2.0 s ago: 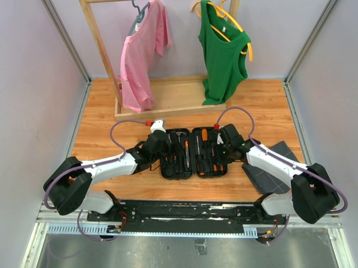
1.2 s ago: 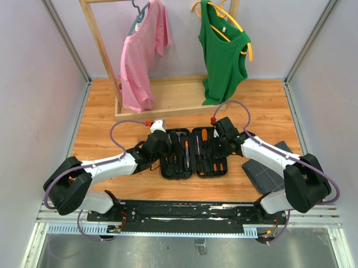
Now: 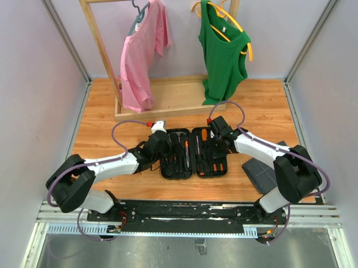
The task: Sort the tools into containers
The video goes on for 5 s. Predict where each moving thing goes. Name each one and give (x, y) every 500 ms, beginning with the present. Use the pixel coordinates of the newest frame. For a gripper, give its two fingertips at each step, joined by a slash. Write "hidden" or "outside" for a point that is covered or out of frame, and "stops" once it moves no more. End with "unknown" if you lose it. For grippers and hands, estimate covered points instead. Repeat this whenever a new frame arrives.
black tool case: (194, 153) (194, 153) (194, 153) (194, 153) (194, 153) (194, 153) (194, 153) (196, 152) (202, 152) stops
robot's left gripper: (167, 148)/(182, 147) (167, 149)/(182, 147) (162, 141)/(178, 140) (146, 135)/(162, 131) (146, 148)/(161, 145) (157, 153)/(169, 151) (159, 154)/(170, 151) (163, 152)/(172, 151) (170, 151)/(179, 151) (173, 152)/(184, 151) (170, 151)/(182, 151)
robot's right gripper: (213, 160)/(214, 159) (212, 159)/(213, 159) (209, 150)/(215, 148) (217, 146)/(235, 141) (220, 149)/(237, 151) (220, 146)/(235, 151) (216, 148)/(227, 153) (219, 150)/(224, 152) (226, 151)/(231, 153) (230, 148)/(235, 149) (229, 148)/(234, 149)

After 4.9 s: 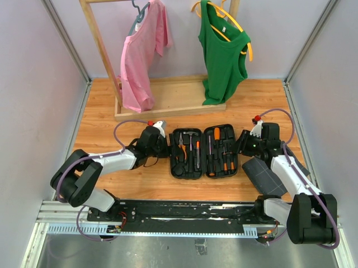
black tool case: (204, 152) (202, 152) (201, 152) (200, 152) (200, 152) (201, 151) (200, 150) (197, 150) stops
robot's left gripper: (171, 152)/(183, 152) (169, 147)/(180, 146) (159, 149)/(168, 148) (156, 153)/(164, 152) (158, 152)/(167, 151) (161, 151)/(169, 151) (162, 150)/(170, 150) (162, 150)/(171, 149) (164, 149)/(173, 149) (167, 151)/(174, 150) (167, 151)/(175, 151)
robot's right gripper: (230, 148)/(234, 149) (228, 148)/(233, 149) (228, 148)/(232, 149) (227, 148)/(232, 150) (227, 148)/(231, 149) (226, 144)/(231, 145) (220, 140)/(226, 140) (211, 138)/(216, 137) (198, 137)/(203, 135) (193, 136)/(198, 134) (190, 135)/(196, 134)

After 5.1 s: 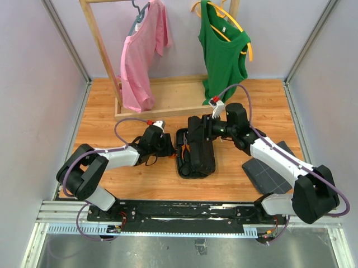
robot's left gripper: (167, 151)/(175, 151) (167, 151)/(175, 151) (165, 145)/(174, 145) (159, 150)/(175, 148) (166, 156)/(180, 151) (168, 155)/(182, 149) (169, 156)/(182, 151) (169, 157)/(182, 152) (167, 155)/(182, 150) (168, 153)/(182, 149) (168, 153)/(178, 149)
robot's right gripper: (190, 135)/(196, 133) (192, 139)/(200, 137) (198, 143)/(211, 142) (195, 150)/(210, 148) (194, 151)/(207, 150) stops

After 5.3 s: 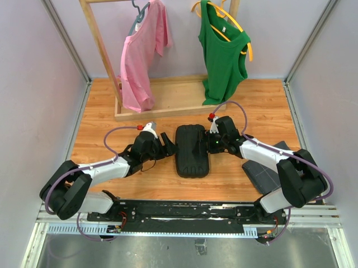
robot's left gripper: (168, 152)/(179, 148) (172, 150)/(182, 147) (174, 151)/(183, 148) (175, 154)/(184, 151) (175, 154)/(184, 151) (175, 153)/(183, 150) (174, 151)/(182, 149) (175, 149)/(183, 148) (174, 149)/(183, 147) (170, 151)/(178, 149) (170, 152)/(176, 150)

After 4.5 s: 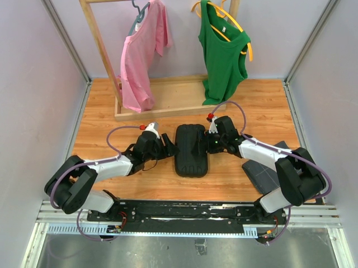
robot's left gripper: (170, 151)/(178, 149) (170, 152)/(176, 150) (169, 152)/(175, 149) (169, 153)/(173, 152) (169, 153)/(172, 151) (170, 151)/(172, 150) (169, 150)/(170, 149) (167, 149)/(169, 149) (166, 149)/(168, 148) (168, 148)/(171, 148) (170, 148)/(174, 147)

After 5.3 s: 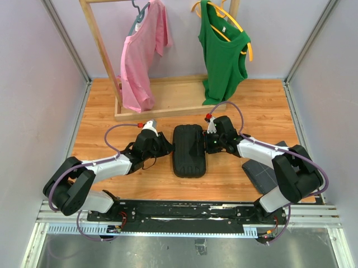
black tool case: (189, 151) (189, 151) (189, 151) (189, 151) (189, 151) (186, 152) (185, 152) (184, 153) stops
robot's left gripper: (170, 148)/(174, 147) (168, 149)/(174, 147) (170, 148)/(174, 147) (170, 149)/(174, 148) (170, 148)/(172, 148) (166, 150)/(168, 149) (166, 150)/(167, 150) (163, 151)/(165, 150) (160, 152)/(161, 152) (155, 156)/(156, 155) (155, 152)/(155, 152)

